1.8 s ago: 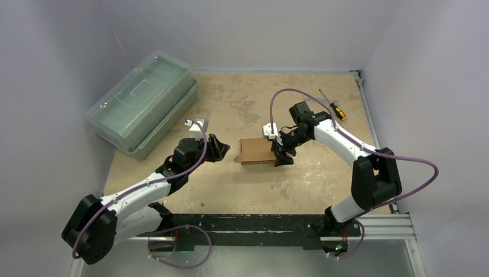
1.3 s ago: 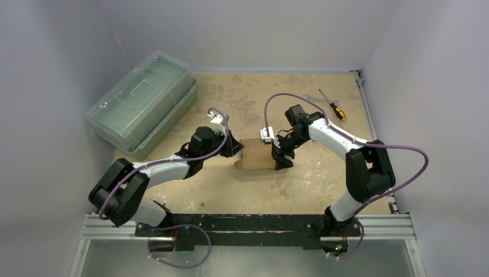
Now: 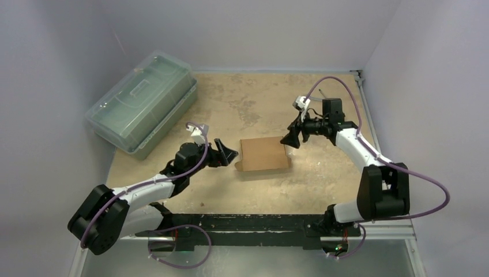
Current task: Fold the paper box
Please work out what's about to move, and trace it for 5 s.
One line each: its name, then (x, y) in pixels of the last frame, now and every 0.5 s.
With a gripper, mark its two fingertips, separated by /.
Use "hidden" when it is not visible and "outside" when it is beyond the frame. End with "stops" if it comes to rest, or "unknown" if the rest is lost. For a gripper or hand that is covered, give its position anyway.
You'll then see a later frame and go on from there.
brown cardboard box: (264, 154) (264, 154) (264, 154) (264, 154) (268, 155) (269, 155) (269, 154) (270, 151) (270, 138) (267, 131) (264, 133)
robot's left gripper: (223, 152)/(237, 152) (227, 156)/(240, 155) (230, 154)/(243, 153) (234, 156)/(246, 155) (238, 156)/(249, 153) (244, 159)/(253, 154) (249, 156)/(255, 150) (250, 155)/(254, 150) (251, 143)/(255, 136) (247, 140)/(251, 130) (249, 140)/(252, 130)
robot's right gripper: (280, 141)/(287, 129) (277, 138)/(285, 133) (282, 140)/(288, 140) (283, 142)/(285, 143) (286, 142)/(288, 142) (288, 141)/(289, 142) (288, 142)/(289, 142) (289, 138)/(295, 138) (291, 134)/(297, 110) (273, 148)/(273, 122) (270, 146)/(273, 123)

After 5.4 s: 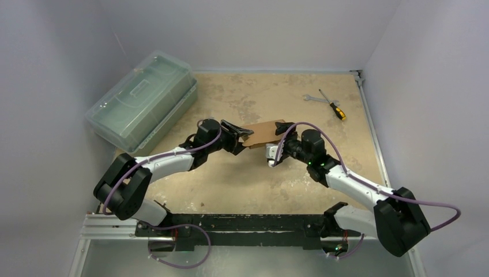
brown cardboard box: (264, 134) (265, 133) (261, 135) (255, 141) (253, 146) (257, 151) (257, 155) stops
robot's left gripper: (249, 142)/(251, 132) (249, 143)/(251, 132) (243, 142)/(245, 126) (213, 134)/(223, 121) (196, 143)/(212, 136) (197, 145)/(213, 139) (209, 153)/(224, 147) (227, 157)/(244, 152) (228, 159)/(246, 153) (228, 159)/(246, 153) (231, 153)/(250, 149)
robot's right gripper: (272, 143)/(275, 123) (271, 142)/(273, 130) (268, 144)/(270, 132) (264, 149)/(265, 137) (259, 155)/(261, 145) (258, 154)/(259, 152) (257, 153)/(260, 155) (257, 153)/(260, 155) (257, 151)/(262, 154) (264, 144)/(272, 144) (273, 132)/(281, 122)

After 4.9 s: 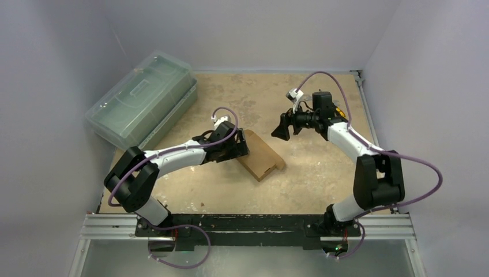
brown cardboard box: (259, 155) (258, 155) (256, 156) (253, 158) stops
robot's left gripper: (230, 156)/(248, 151) (228, 149)/(239, 148) (225, 169)/(231, 168) (228, 156)/(233, 155) (224, 148)/(229, 147) (215, 138)/(230, 137) (220, 161)/(224, 161) (226, 163)/(230, 162) (227, 162)/(231, 162) (224, 161)/(229, 160) (223, 151)/(229, 149)
robot's right gripper: (272, 134)/(281, 123) (269, 139)/(270, 137) (266, 149)/(267, 148) (262, 158)/(262, 156) (264, 158)/(264, 156) (269, 153)/(272, 131) (265, 168)/(264, 168) (256, 175)/(256, 175) (255, 175)/(255, 175) (268, 165)/(268, 164) (259, 149)/(259, 148)

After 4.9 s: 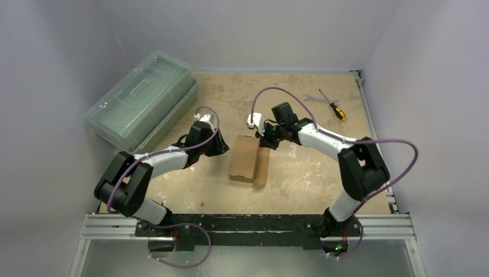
robot's left gripper: (222, 149)/(228, 148) (229, 148)/(234, 147) (226, 148)/(232, 146) (210, 143)/(227, 141) (218, 166)/(225, 164) (223, 168)/(228, 167) (227, 168)/(231, 168) (231, 170)/(234, 170) (232, 170)/(234, 169) (228, 165)/(232, 164) (229, 163)/(235, 162)
robot's right gripper: (260, 146)/(260, 146) (259, 150)/(259, 150) (263, 148)/(263, 148) (270, 164)/(268, 140) (270, 189)/(263, 173) (263, 187)/(258, 179) (262, 185)/(259, 181) (266, 178)/(264, 175) (265, 173)/(264, 170) stops

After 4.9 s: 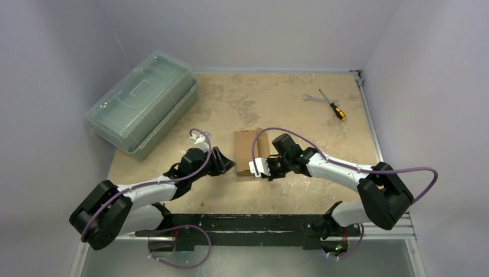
robot's left gripper: (228, 164)/(234, 163) (230, 163)/(236, 162) (231, 162)/(236, 161) (232, 161)/(237, 160) (230, 154)/(243, 154) (231, 157)/(243, 157) (233, 156)/(245, 156) stops

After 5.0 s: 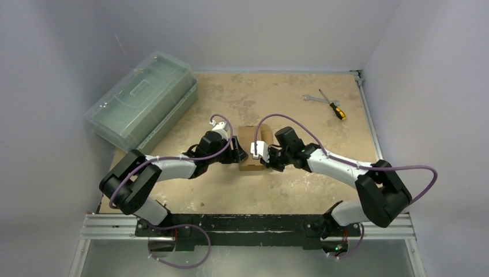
robot's left gripper: (236, 155)/(247, 155) (237, 155)/(247, 155) (237, 155)/(247, 155) (237, 155)/(247, 155) (234, 155)/(248, 156) (226, 147)/(239, 146) (228, 147)/(230, 147) (229, 172)/(230, 172) (246, 179)/(247, 179) (242, 170)/(244, 170) (228, 159)/(229, 159)
robot's right gripper: (265, 166)/(265, 166) (264, 166)/(264, 165) (263, 163)/(263, 159) (273, 146)/(275, 140) (274, 141)/(280, 136) (277, 137)/(282, 132) (271, 127)/(271, 126) (260, 109)/(261, 108) (262, 122)/(262, 120) (262, 127)/(263, 126) (268, 134)/(268, 133)

